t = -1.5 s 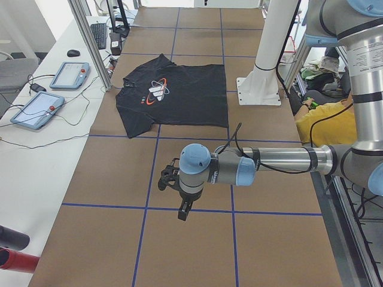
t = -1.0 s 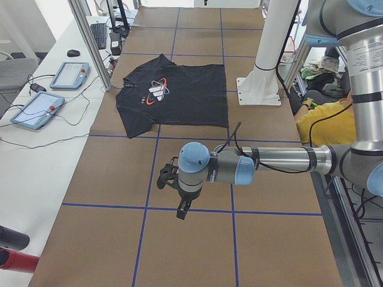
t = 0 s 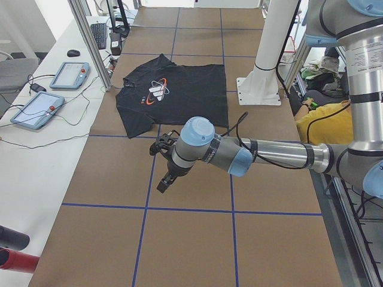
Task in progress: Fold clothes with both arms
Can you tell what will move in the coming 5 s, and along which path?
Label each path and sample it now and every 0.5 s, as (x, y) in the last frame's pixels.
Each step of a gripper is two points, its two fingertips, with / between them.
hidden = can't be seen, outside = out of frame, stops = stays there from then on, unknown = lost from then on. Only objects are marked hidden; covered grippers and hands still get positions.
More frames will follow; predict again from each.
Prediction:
robot's left gripper: (163, 191)/(177, 174) (131, 163)/(149, 152) (113, 141)/(129, 127) (124, 125)/(139, 114) (126, 123)/(140, 112) stops
robot's right gripper: (197, 3)/outside (187, 2)/outside (175, 7)/(172, 2) (166, 23)/(165, 19) (162, 43)/(163, 39) (160, 53)/(162, 49) (160, 57)/(162, 54) (161, 57)/(161, 56) (159, 54)/(159, 54) (152, 55)/(152, 55) (146, 66)/(146, 66)

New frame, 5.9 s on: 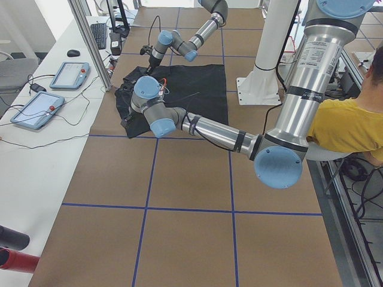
robot's left gripper: (127, 125)/(141, 113) (123, 120)/(135, 108) (119, 124)/(128, 112) (124, 132)/(129, 120) (125, 137)/(128, 127) (125, 137)/(127, 131) (126, 138)/(128, 132) (127, 136)/(128, 135) (128, 128)/(128, 128) (128, 109)/(128, 109) (138, 94)/(138, 94)
robot's right gripper: (147, 79)/(147, 78) (142, 76)/(147, 72) (145, 63)/(149, 57) (159, 45)/(161, 39) (161, 42)/(163, 37) stops

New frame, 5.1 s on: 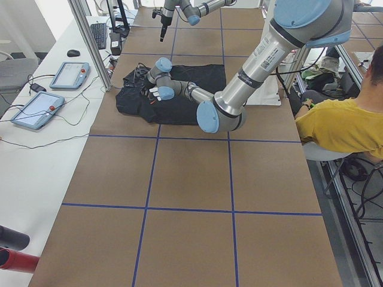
robot's left gripper: (140, 93)/(140, 93) (145, 90)/(145, 90) (142, 92)/(143, 88) (145, 93)/(149, 81) (163, 99)/(168, 85) (185, 112)/(189, 99) (207, 122)/(209, 109) (219, 125)/(221, 113) (221, 128)/(222, 120) (225, 128)/(225, 121) (228, 126)/(228, 122)
robot's right gripper: (161, 42)/(163, 37) (161, 42)/(163, 37) (161, 42)/(163, 37) (163, 43)/(165, 38) (179, 47)/(181, 43) (198, 49)/(200, 45) (208, 52)/(210, 48) stops

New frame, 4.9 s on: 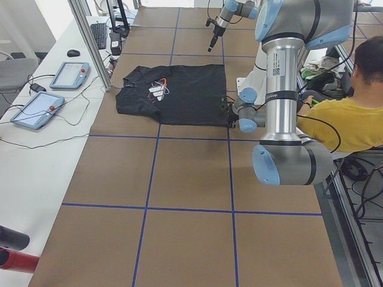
robot's left gripper: (228, 126)/(228, 121) (228, 123)/(228, 123) (228, 121)/(228, 121) (227, 119)/(227, 119) stops
robot's right gripper: (208, 52)/(210, 48) (209, 53)/(211, 48) (213, 56)/(215, 51) (219, 61)/(221, 57) (222, 66)/(223, 62) (224, 67)/(225, 64) (225, 67)/(225, 66) (225, 67)/(225, 66) (223, 66)/(223, 65) stops

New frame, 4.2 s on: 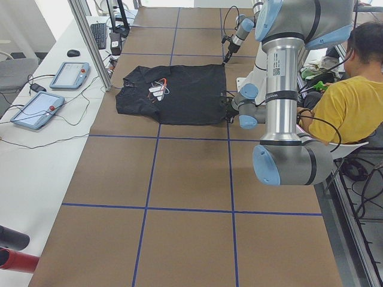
black T-shirt: (174, 94) (174, 93) (174, 92) (175, 91) (182, 90) (189, 89) (196, 88) (190, 89) (184, 90) (181, 89) (179, 88)
robot's left gripper: (225, 119)/(225, 118) (225, 118)/(225, 118) (225, 116)/(225, 116) (229, 107)/(229, 107) (243, 87)/(244, 87) (252, 82)/(252, 82) (233, 84)/(233, 84) (206, 83)/(206, 83) (180, 86)/(180, 85) (166, 88)/(166, 88) (155, 96)/(155, 95)
robot's right gripper: (222, 66)/(222, 65) (222, 68)/(222, 67) (221, 66)/(221, 66) (221, 59)/(221, 59) (232, 45)/(232, 45) (245, 37)/(245, 37) (233, 35)/(233, 35) (218, 35)/(218, 35) (201, 37)/(201, 36) (184, 36)/(184, 36) (167, 42)/(167, 42)

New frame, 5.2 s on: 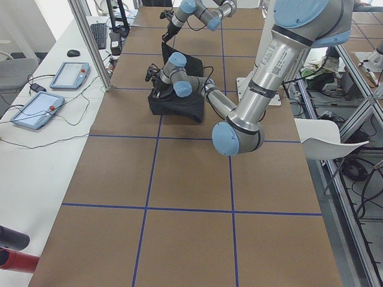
black T-shirt: (178, 87) (177, 89) (176, 90) (175, 91) (175, 91) (175, 91) (175, 91) (175, 91) (175, 91) (175, 91) (173, 97)
robot's left gripper: (153, 99)/(153, 99) (149, 108)/(149, 108) (147, 110)/(147, 110) (143, 107)/(145, 102) (155, 107)/(162, 96) (178, 114)/(183, 101) (192, 121)/(196, 109) (194, 122)/(198, 111) (194, 122)/(197, 114) (198, 119)/(198, 116) (199, 115)/(199, 115)
robot's right gripper: (163, 45)/(163, 45) (159, 47)/(159, 47) (158, 49)/(158, 48) (155, 49)/(158, 46) (157, 46)/(162, 40) (165, 43)/(169, 37) stops

